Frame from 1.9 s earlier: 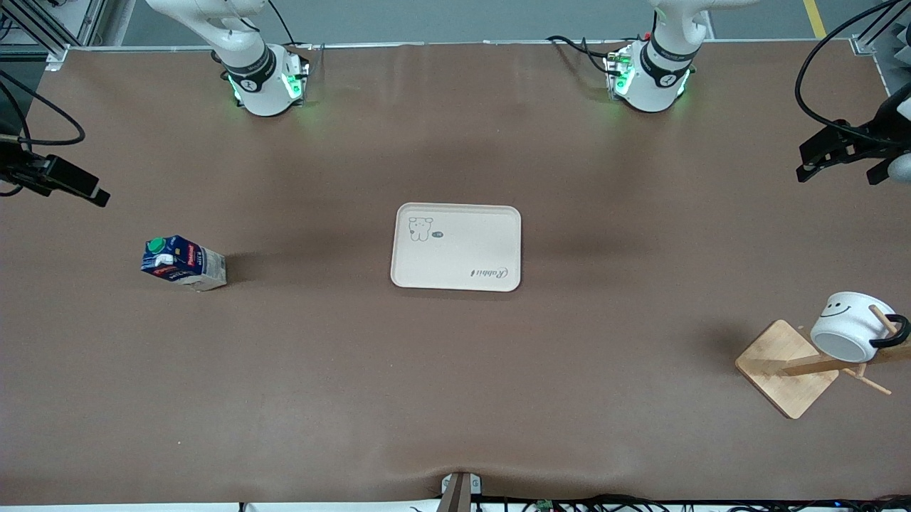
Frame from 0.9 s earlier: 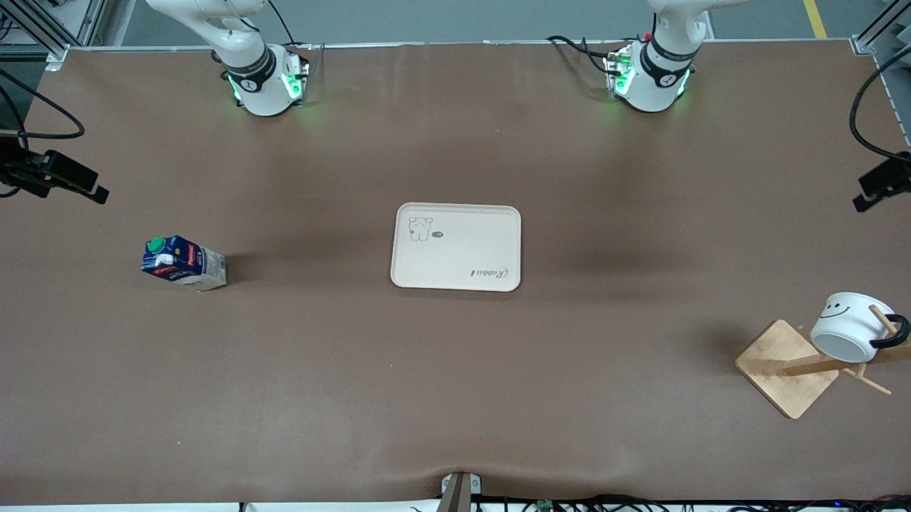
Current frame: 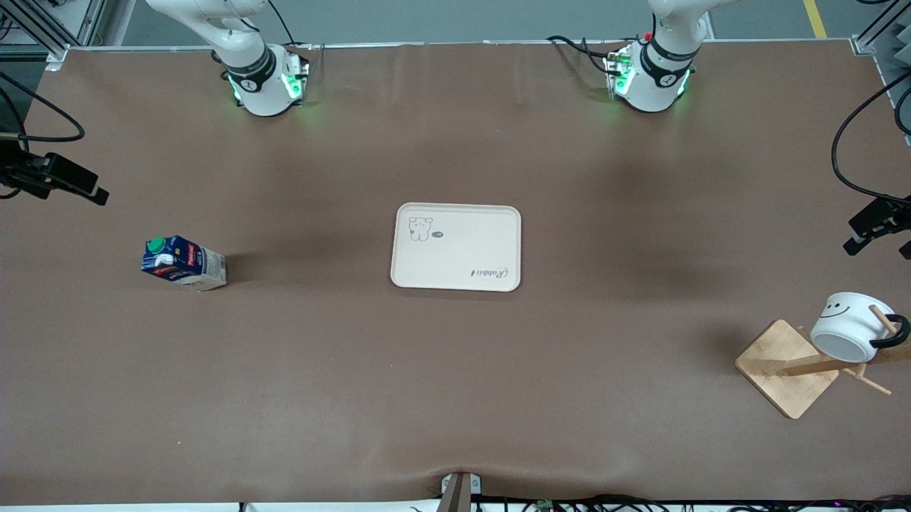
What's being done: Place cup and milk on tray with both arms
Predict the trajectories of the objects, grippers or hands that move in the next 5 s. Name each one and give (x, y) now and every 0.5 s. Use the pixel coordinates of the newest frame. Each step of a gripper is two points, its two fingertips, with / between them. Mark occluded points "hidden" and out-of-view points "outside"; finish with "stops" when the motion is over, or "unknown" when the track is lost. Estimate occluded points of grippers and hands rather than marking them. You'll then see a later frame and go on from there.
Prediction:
white smiley mug: (853, 327) (853, 327) (853, 327) (851, 328) (846, 326) (838, 318) (810, 297) (743, 272) (631, 262) hidden hidden
robot's left gripper: (850, 252)/(901, 255) (848, 266)/(891, 275) (845, 286)/(885, 301) (840, 304)/(871, 317) (834, 315)/(838, 317) (827, 308)/(830, 310) (795, 270)/(798, 272) (724, 252)/(728, 253) (612, 243)/(616, 243) (505, 225)/(509, 225) (481, 216)/(485, 216)
robot's right gripper: (51, 194)/(104, 200) (53, 195)/(106, 201) (57, 198)/(110, 203) (74, 208)/(125, 213) (96, 221)/(144, 227) (113, 224)/(158, 231) (112, 227)/(156, 234) (114, 260)/(155, 269) (123, 270)/(163, 272) (132, 263)/(170, 259) (139, 260)/(175, 256)

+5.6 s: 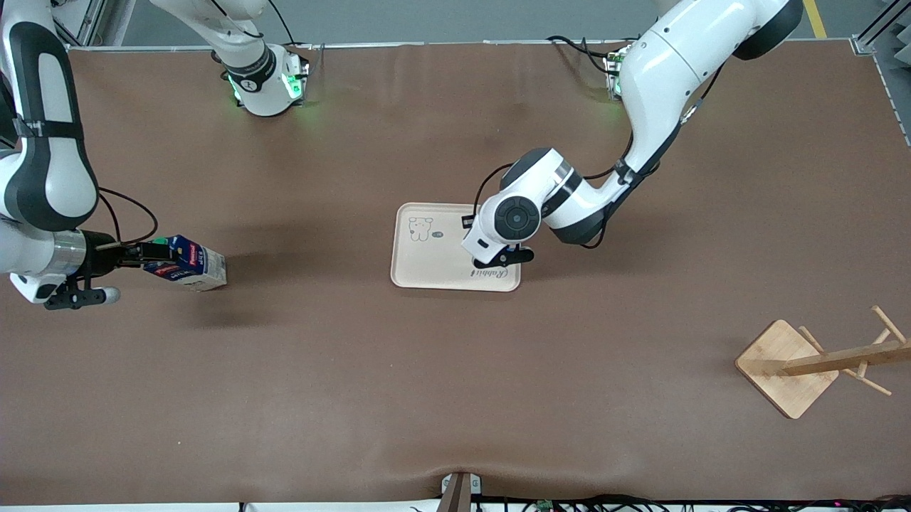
blue and white milk carton: (185, 263) (184, 265) (192, 268) (230, 259) (307, 233) (377, 216) (413, 220) (417, 217) (421, 215) stops
robot's left gripper: (482, 218)/(487, 217) (478, 230)/(498, 226) (472, 245)/(502, 238) (534, 274)/(576, 259) (627, 277)/(673, 257) (712, 248)/(768, 235) (768, 208)/(830, 201) (769, 181)/(830, 174) (768, 182)/(827, 176) (768, 183)/(828, 177) (779, 182)/(840, 179)
robot's right gripper: (140, 262)/(176, 256) (146, 256)/(178, 249) (149, 265)/(173, 259) (170, 262)/(190, 259) (259, 223)/(283, 226) (355, 191)/(379, 197) (401, 200)/(422, 209) (412, 186)/(432, 193) (409, 192)/(429, 199) (410, 196)/(429, 202) (404, 198)/(433, 206)

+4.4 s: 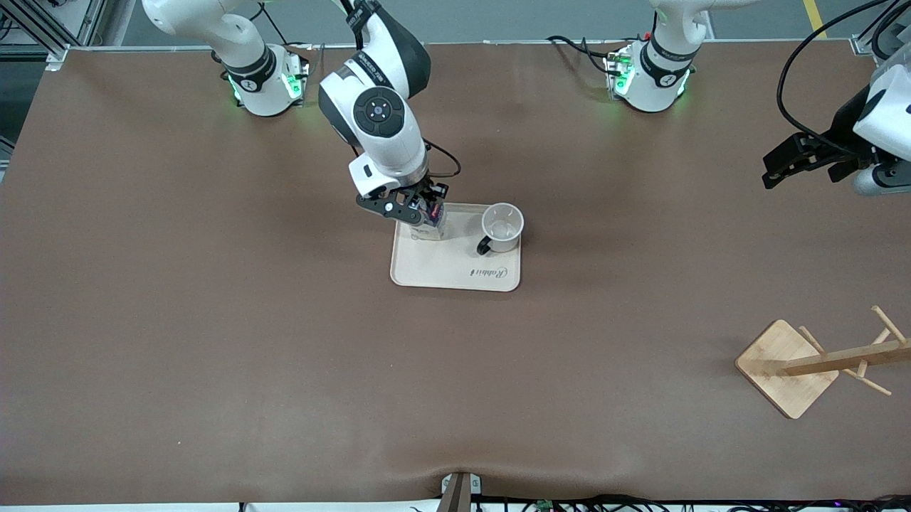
robot's left gripper: (768, 183)/(828, 177) (773, 183)/(833, 178) (785, 182)/(846, 179) (785, 182)/(846, 178) (796, 181)/(857, 176) (798, 176)/(859, 169) (797, 169)/(857, 160) (792, 165)/(853, 157) (761, 154)/(823, 149) stops
robot's right gripper: (410, 195)/(430, 201) (408, 197)/(430, 204) (400, 198)/(438, 210) (389, 187)/(429, 200) (347, 201)/(390, 219) (271, 232)/(318, 244) (176, 267)/(225, 274) (183, 266)/(233, 268) (139, 268)/(193, 266) (32, 205)/(93, 199) (61, 200)/(121, 193)

